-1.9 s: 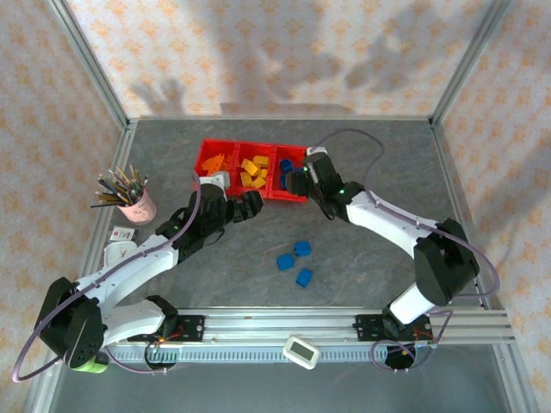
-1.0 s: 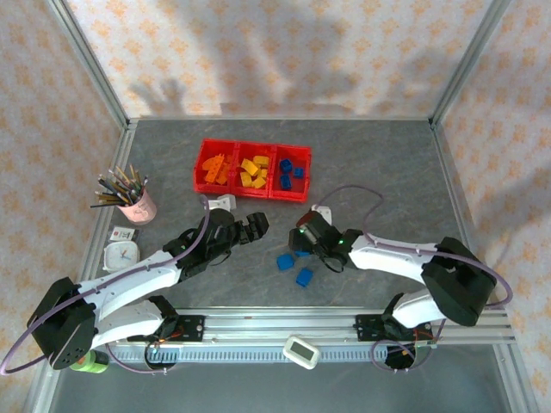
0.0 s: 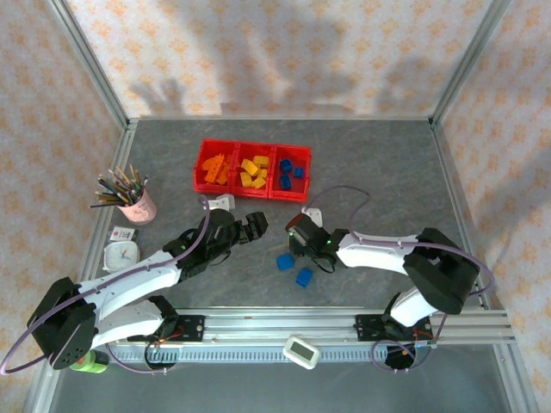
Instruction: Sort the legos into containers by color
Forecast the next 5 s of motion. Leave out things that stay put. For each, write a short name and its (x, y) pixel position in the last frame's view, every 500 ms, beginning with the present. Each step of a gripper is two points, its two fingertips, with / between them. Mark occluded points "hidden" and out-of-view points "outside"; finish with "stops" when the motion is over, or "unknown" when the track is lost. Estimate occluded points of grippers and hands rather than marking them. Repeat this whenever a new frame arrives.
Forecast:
robot's left gripper: (238, 224)/(263, 217) (228, 206)/(254, 197) (224, 195)/(251, 186) (225, 195)/(251, 186) (226, 206)/(252, 198) (235, 226)/(261, 219) (234, 234)/(259, 226) (234, 235)/(259, 227) (234, 234)/(259, 226) (232, 224)/(257, 215) (218, 208)/(243, 197)
robot's right gripper: (296, 240)/(307, 239) (286, 185)/(298, 186) (284, 162)/(296, 163) (285, 166)/(304, 167) (289, 186)/(313, 186) (294, 232)/(320, 232) (292, 265)/(319, 266) (302, 274)/(321, 275) (309, 270)/(319, 270) (308, 226)/(316, 226) (289, 175)/(298, 176)

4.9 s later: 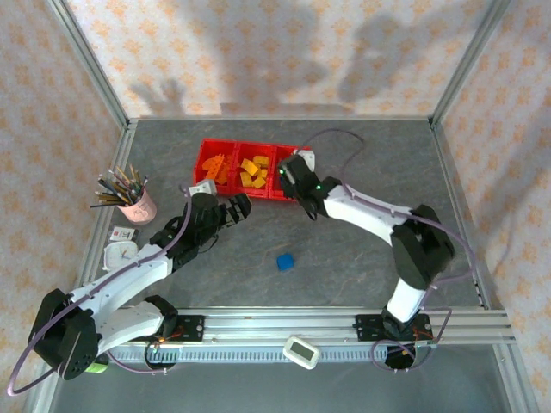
blue lego brick: (285, 262) (285, 262) (285, 262) hidden hidden hidden hidden hidden hidden (294, 163) (294, 163)
robot's left gripper: (220, 210)/(245, 199) (219, 206)/(244, 196) (221, 206)/(245, 196) (224, 223)/(248, 214) (221, 229)/(244, 218) (220, 230)/(243, 219) (220, 222)/(244, 212) (208, 203)/(233, 192) (209, 197)/(234, 186) (168, 192)/(195, 176) (149, 196)/(178, 184)
robot's right gripper: (291, 182)/(300, 182) (281, 164)/(298, 164) (288, 186)/(310, 185) (282, 238)/(306, 234) (271, 261)/(295, 254) (278, 259)/(291, 255) (270, 233)/(282, 230) (274, 170)/(286, 170) (281, 149)/(300, 150) (335, 151)/(366, 159) (396, 190)/(422, 206)

